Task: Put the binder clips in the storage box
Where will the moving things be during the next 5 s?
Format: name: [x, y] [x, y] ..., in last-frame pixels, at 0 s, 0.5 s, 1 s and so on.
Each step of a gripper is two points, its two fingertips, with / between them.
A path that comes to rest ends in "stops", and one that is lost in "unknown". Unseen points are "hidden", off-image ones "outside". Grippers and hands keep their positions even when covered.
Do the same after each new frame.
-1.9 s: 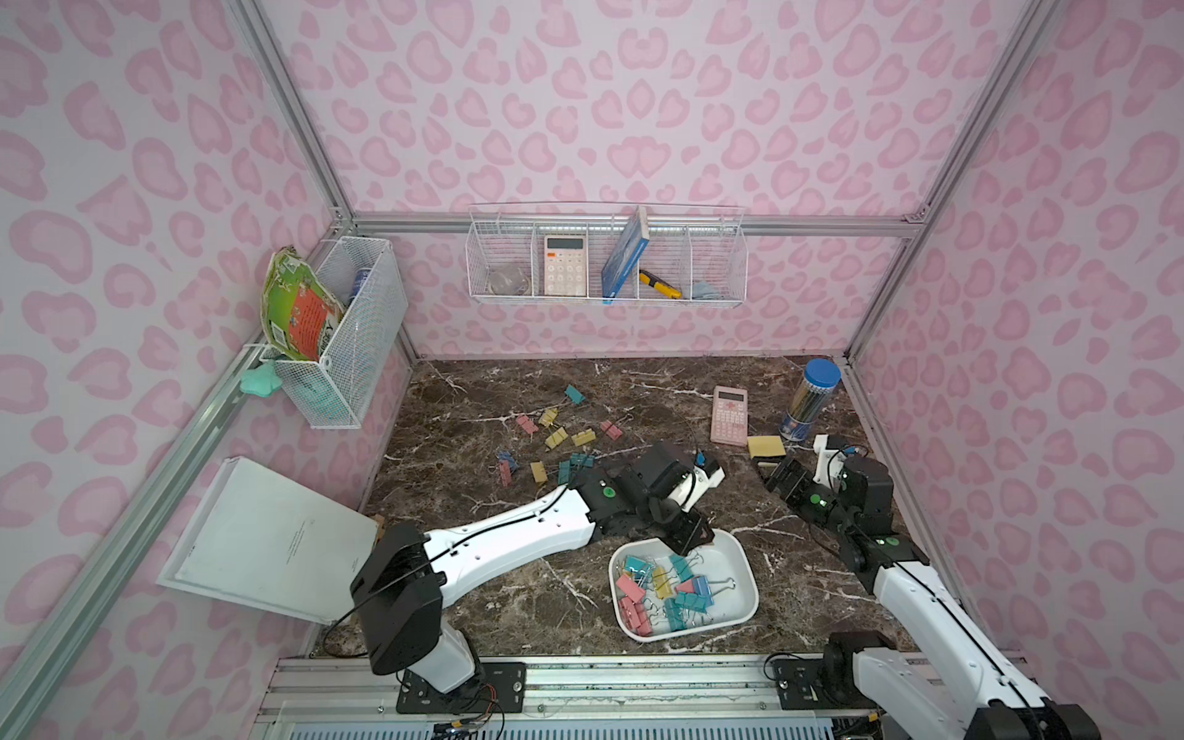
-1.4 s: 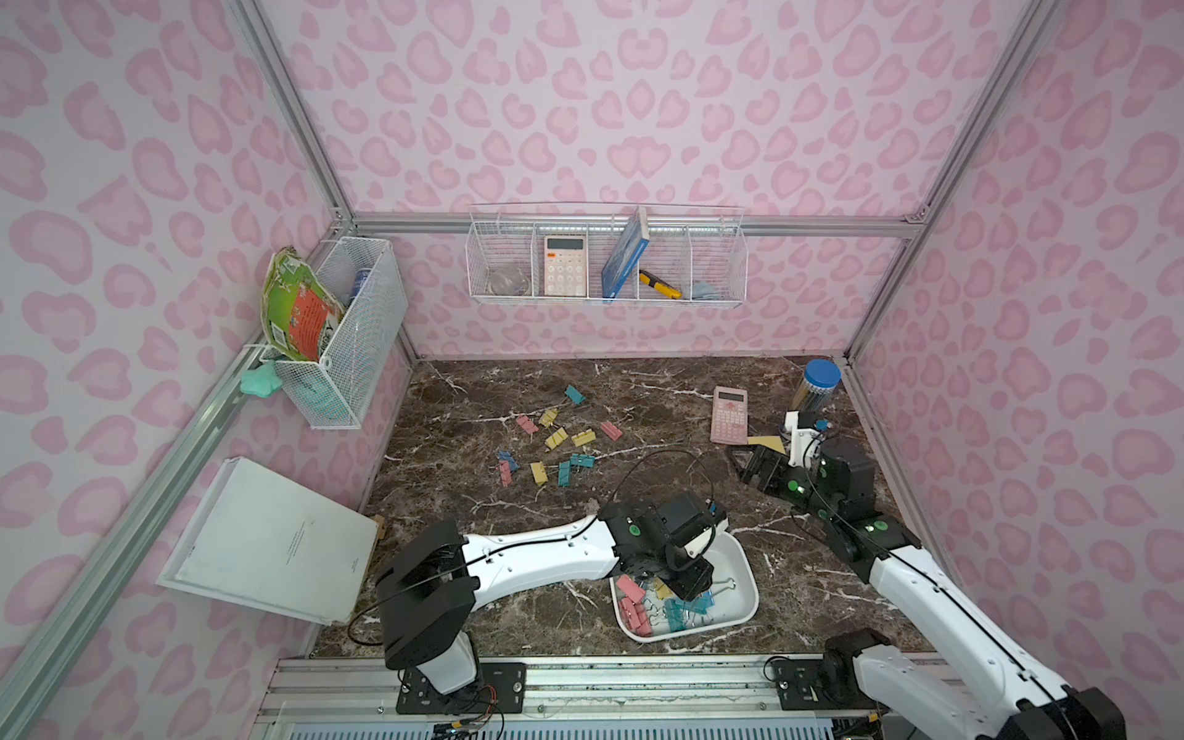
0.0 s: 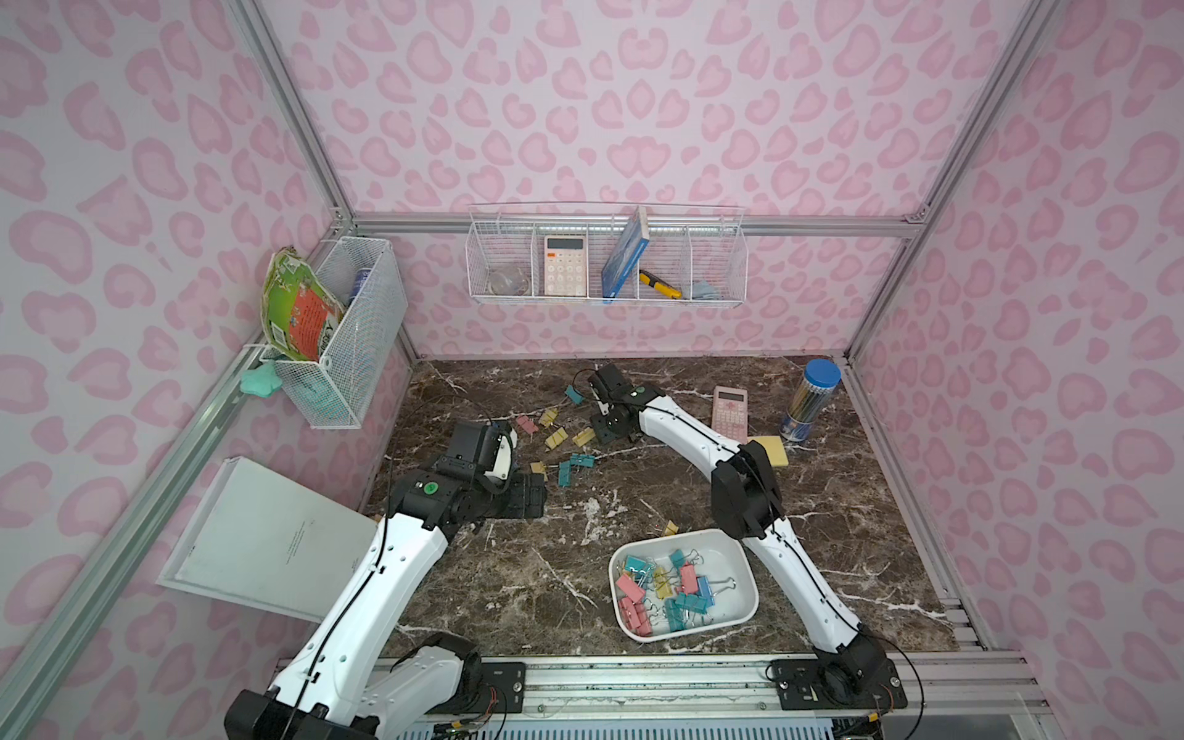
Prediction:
robot's right gripper: [600, 432]/[622, 422] [603, 433]/[618, 426] [601, 431]/[613, 425] [604, 420]/[616, 414] [598, 427]/[612, 420] [602, 434]/[616, 427] [596, 425]/[613, 416] [597, 432]/[608, 425] [592, 410]/[602, 404] [660, 474]/[672, 468] [693, 572]/[707, 566]

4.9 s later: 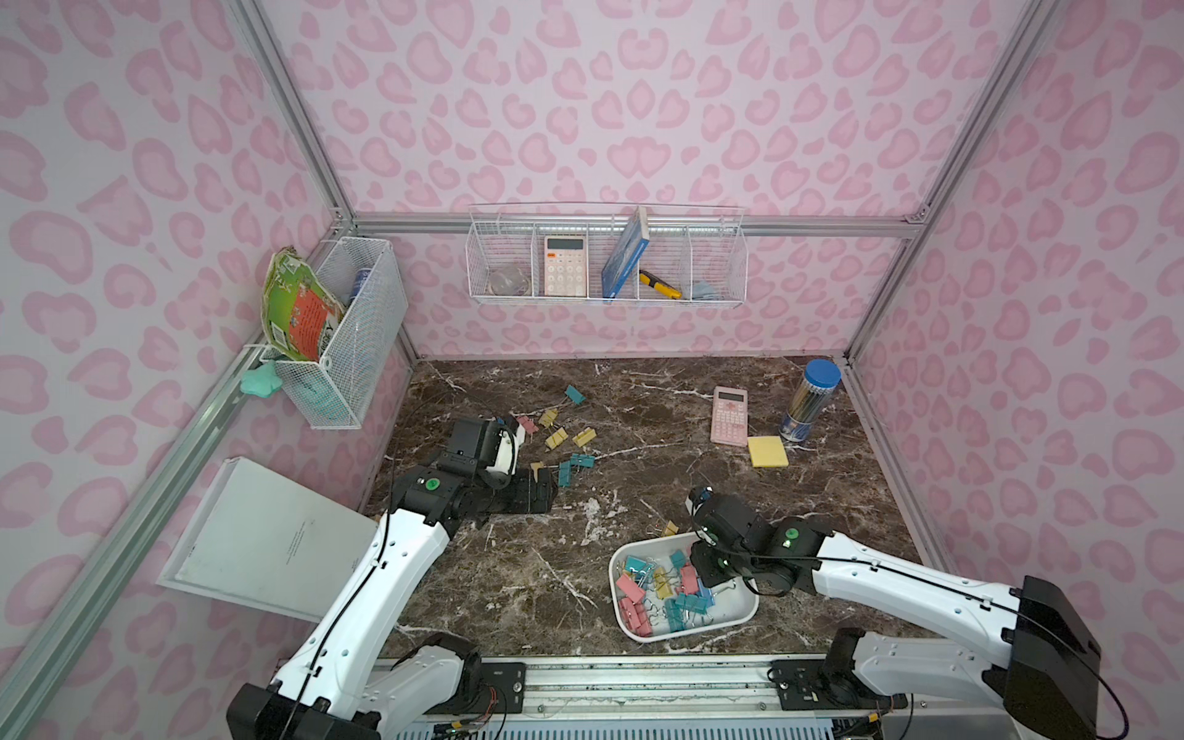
teal binder clip: [581, 461] [581, 461] [581, 461] hidden hidden hidden hidden hidden [716, 559] stops
robot's left gripper: [511, 491]/[557, 491] [542, 472]/[582, 468] [568, 455]/[603, 457] [573, 460]/[600, 462] [584, 442]/[605, 442] [662, 498]/[687, 513] [692, 544]/[717, 562] [708, 546]/[731, 568] [668, 481]/[713, 505] [499, 448]/[549, 445] [514, 459]/[561, 458]
robot's right gripper: [691, 560]/[704, 555] [679, 515]/[713, 506] [686, 492]/[718, 488] [686, 493]/[717, 490] [716, 469]/[749, 475] [751, 456]/[772, 476] [765, 455]/[785, 469] [776, 459]/[797, 470] [713, 436]/[742, 438] [589, 470]/[617, 471] [574, 470]/[582, 474]

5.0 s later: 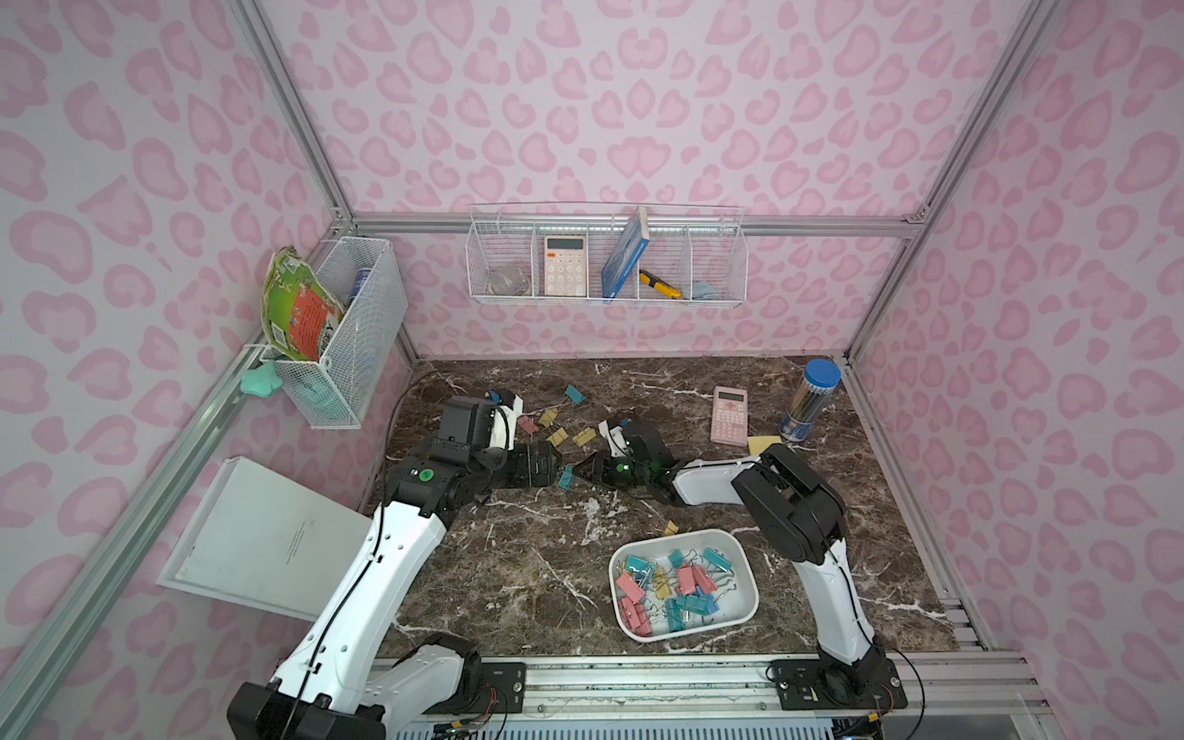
teal binder clip: [568, 475] [628, 473] [688, 470] [684, 553] [676, 586] stops
robot's left gripper: [515, 460]/[561, 458] [517, 463]/[563, 461] [520, 465]/[565, 462] [511, 462]/[558, 460] [534, 461]/[567, 455] [571, 414]/[596, 409] [578, 435]/[603, 438] [577, 436]/[601, 441] [575, 421]/[600, 427] [576, 432]/[598, 438] [587, 438]/[600, 441]
robot's right gripper: [573, 470]/[580, 472] [585, 460]/[586, 461] [692, 463]/[693, 463] [697, 559]/[698, 559] [694, 510]/[718, 504] [731, 458]/[760, 464] [728, 461]/[753, 465] stops

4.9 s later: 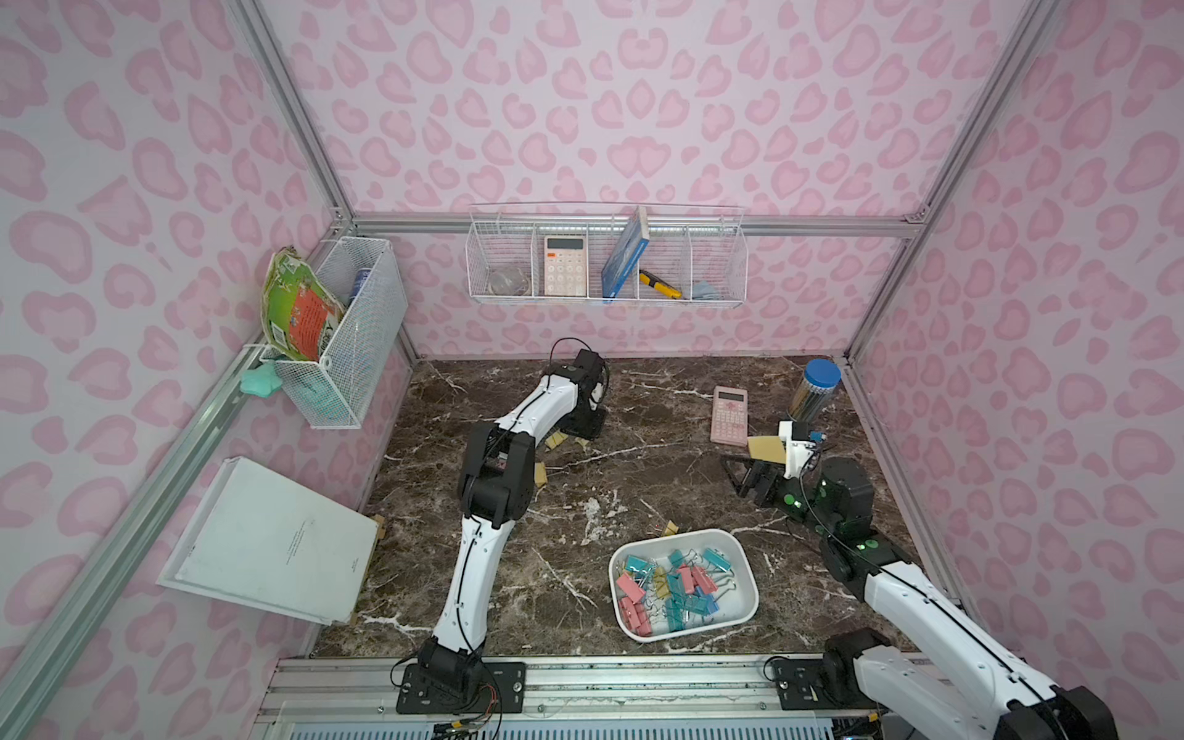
robot's left gripper: [581, 436]/[595, 439] [594, 425]/[609, 428] [590, 437]/[610, 439] [589, 440]/[609, 442] [601, 420]/[616, 421] [592, 435]/[616, 436] [586, 443]/[610, 444] [591, 446]/[608, 446] [593, 449]/[608, 450] [597, 449]/[606, 450] [606, 441]/[614, 441]

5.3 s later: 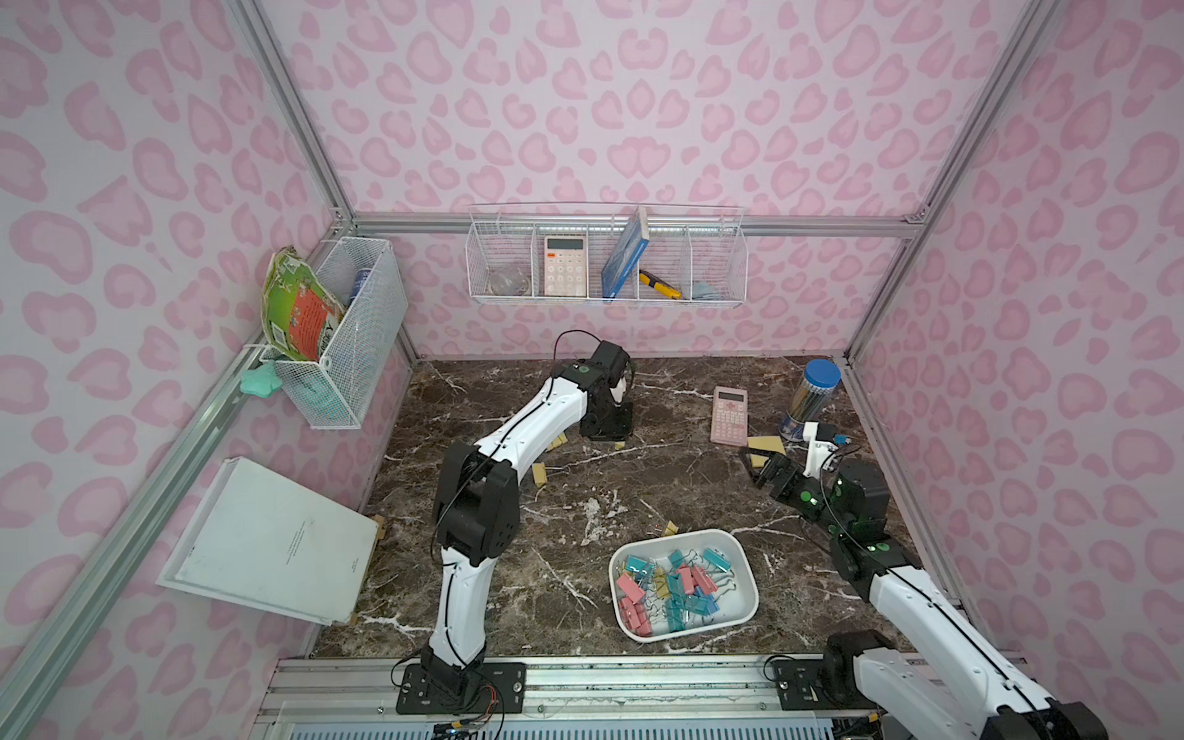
yellow binder clip: [618, 440] [676, 532] [723, 605] stops
yellow binder clip: [538, 472] hidden hidden hidden hidden hidden [651, 464] hidden [722, 579] stops
robot's left gripper: [620, 438]/[629, 438] [706, 565]/[719, 575] [593, 453]/[626, 456] [527, 475]/[559, 470] [528, 483]/[554, 478] [539, 477]/[551, 474] [640, 483]/[652, 486] [706, 578]/[719, 590] [645, 472]/[672, 480] [533, 433]/[560, 425] [547, 426]/[563, 420]
robot's right gripper: [741, 450]/[765, 462] [771, 436]/[789, 454] [733, 430]/[757, 438] [730, 435]/[755, 443] [728, 435]/[753, 445] [730, 433]/[755, 442] [752, 431]/[772, 447] [765, 421]/[784, 436] stops

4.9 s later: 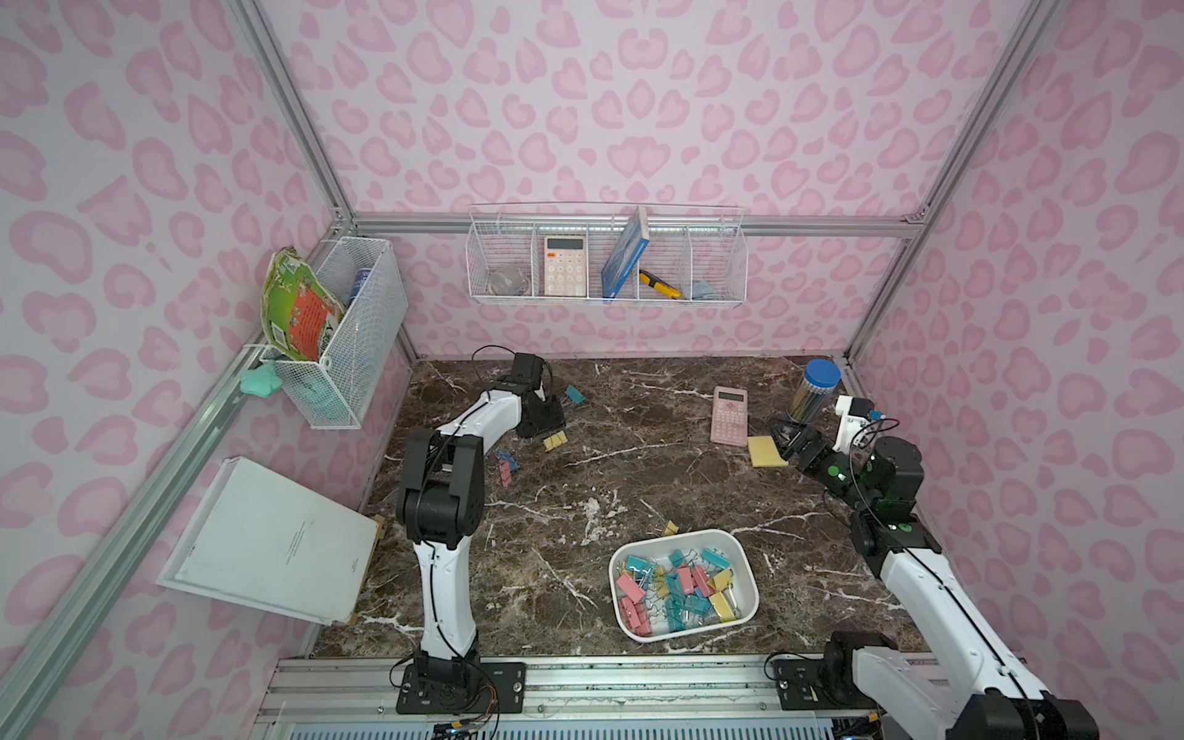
yellow binder clip: [555, 440] [560, 435] [605, 462] [699, 557] [730, 602] stops
robot's left gripper: [544, 427]/[564, 420] [561, 423]/[563, 422] [612, 408]/[614, 407] [727, 536]/[729, 537] [710, 510]/[729, 524] [582, 388]/[601, 386] [554, 384]/[586, 403] [565, 391]/[591, 410] [578, 387]/[590, 396] [569, 393]/[582, 403] [569, 400]/[574, 403]
robot's right gripper: [768, 420]/[790, 433] [768, 419]/[790, 432] [768, 419]/[790, 432] [765, 421]/[785, 435] [768, 421]/[788, 435] [769, 421]/[789, 435] [771, 413]/[791, 427] [772, 400]/[793, 413] stops

